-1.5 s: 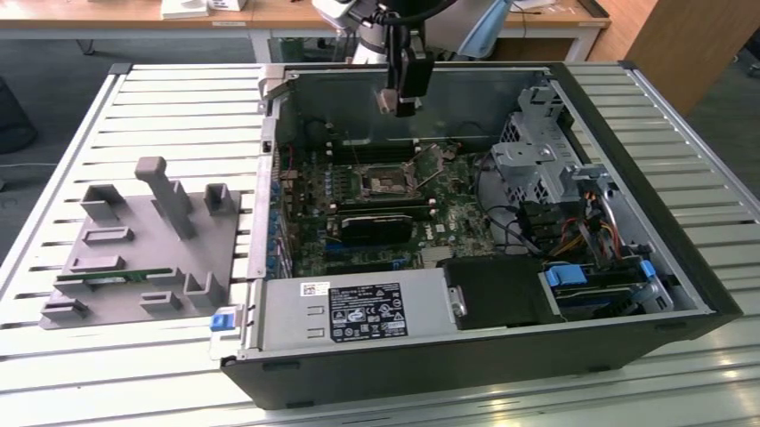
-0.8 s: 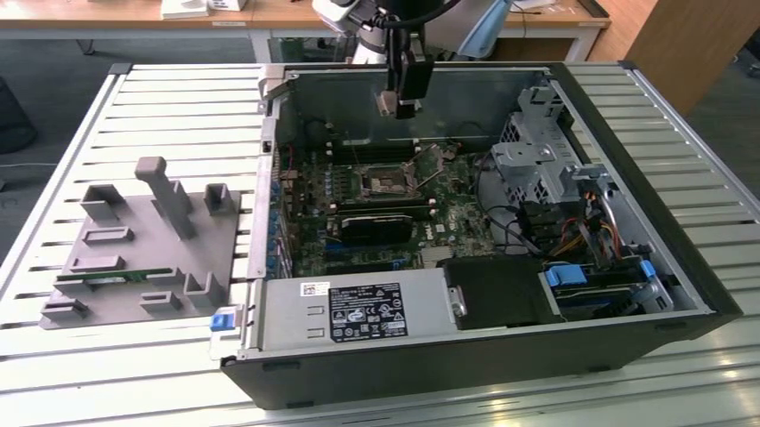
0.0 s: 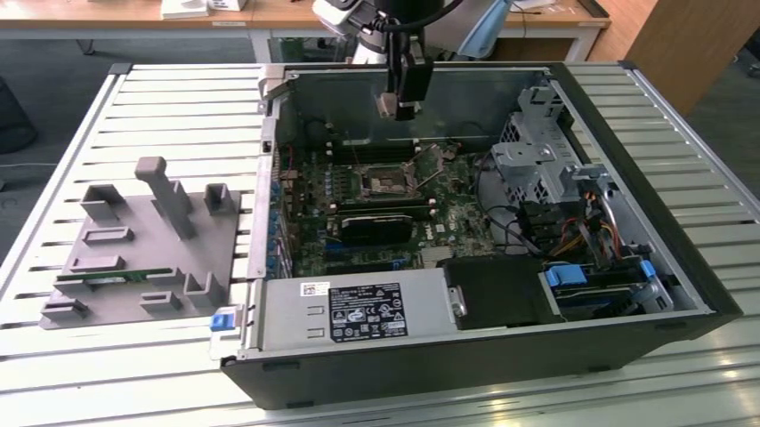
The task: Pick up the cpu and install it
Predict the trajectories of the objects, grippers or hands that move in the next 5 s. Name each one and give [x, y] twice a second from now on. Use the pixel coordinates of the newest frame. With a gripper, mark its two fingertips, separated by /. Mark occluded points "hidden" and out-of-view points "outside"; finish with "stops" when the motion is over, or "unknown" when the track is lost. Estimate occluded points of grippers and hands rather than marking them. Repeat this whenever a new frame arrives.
square silver CPU: [399, 104] [399, 106] [399, 108] [399, 109] [399, 111] [398, 112] [398, 114] [398, 115] [398, 117] stops
gripper: [403, 126]/[396, 103] [403, 127]/[396, 104] [403, 128]/[396, 105] [403, 129]/[396, 107] [403, 131]/[395, 109] [402, 132]/[395, 110] [402, 134]/[395, 111] [401, 135]/[396, 113] [401, 138]/[395, 115] stops

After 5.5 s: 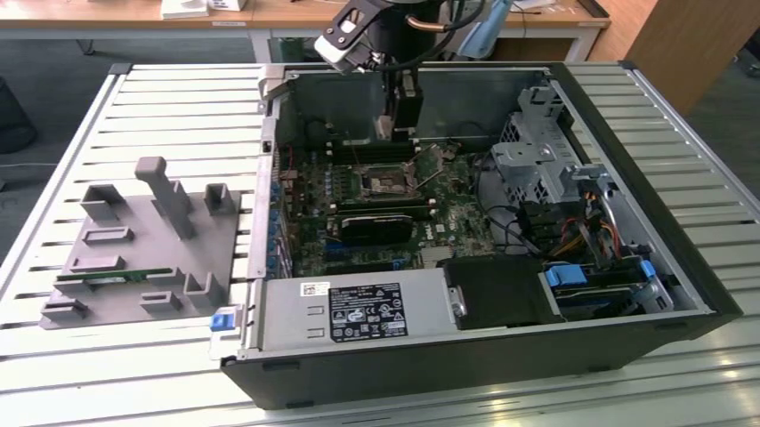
square silver CPU: [395, 126] [395, 132] [394, 137] [393, 140] [393, 141] [393, 144] [392, 148] [391, 151] stops
gripper: [399, 146]/[393, 124] [398, 151]/[392, 128] [397, 155]/[392, 133] [397, 160]/[391, 138] [396, 162]/[391, 140] [396, 164]/[390, 142] [395, 167]/[389, 146] [394, 172]/[389, 150] stops

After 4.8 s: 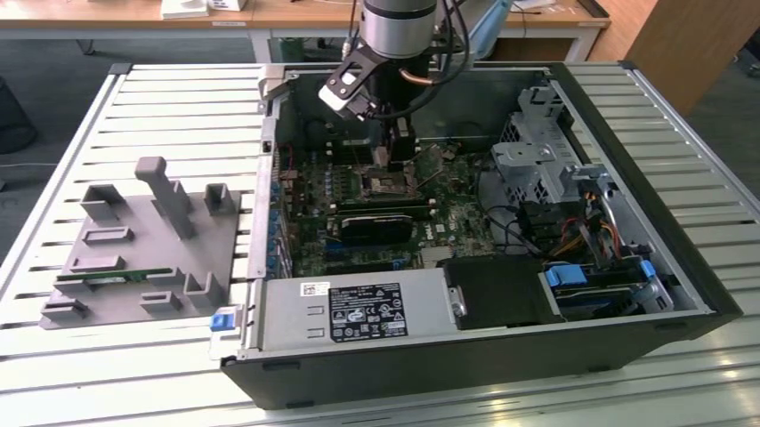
square silver CPU: [391, 155] [391, 156] [390, 158] [389, 160] [389, 163] [389, 165] [388, 168] [388, 172] stops
gripper: [394, 176]/[389, 154] [394, 177]/[389, 155] [394, 179]/[389, 157] [393, 180]/[388, 159] [392, 183]/[388, 162] [391, 184]/[387, 164] [391, 187]/[387, 167] [390, 191]/[386, 170] stops

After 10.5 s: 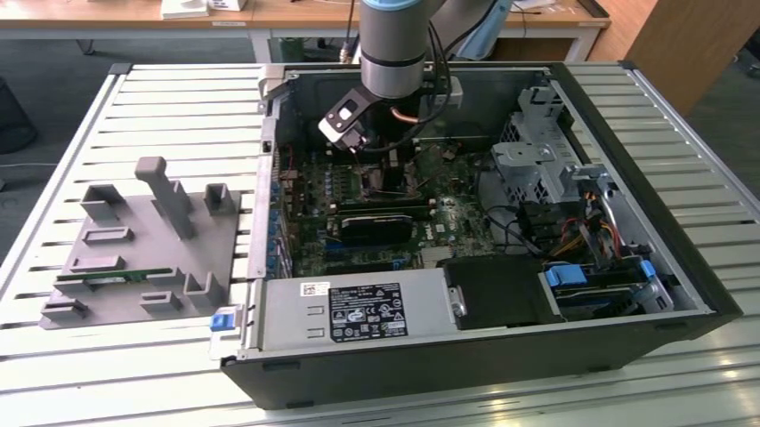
gripper: [388, 198]/[386, 177] [388, 198]/[386, 177] [389, 198]/[386, 178] [389, 198]/[386, 177] [389, 199]/[386, 175] [389, 197]/[386, 173] [389, 191]/[387, 173] [388, 185]/[387, 177] [388, 181]/[388, 179] stops

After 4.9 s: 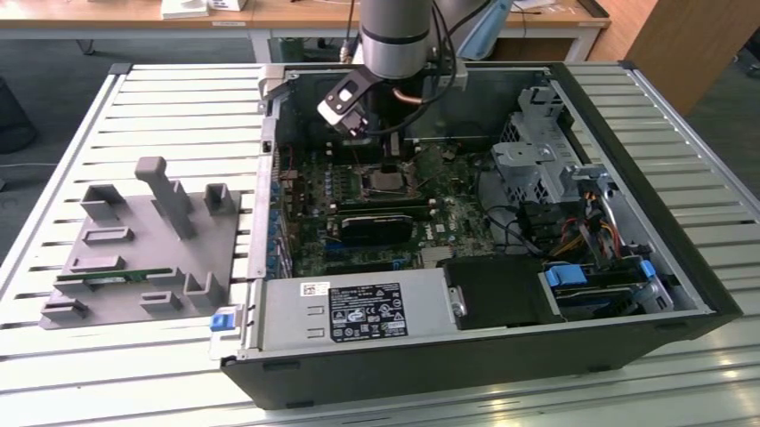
gripper: [388, 177]/[388, 177] [389, 176]/[389, 176] [389, 173]/[389, 173] [389, 172]/[389, 172] [389, 172]/[389, 171] [389, 170]/[389, 170] [389, 167]/[389, 167] [390, 165]/[389, 165] [390, 162]/[390, 162] [390, 157]/[390, 156] [390, 156]/[390, 156]

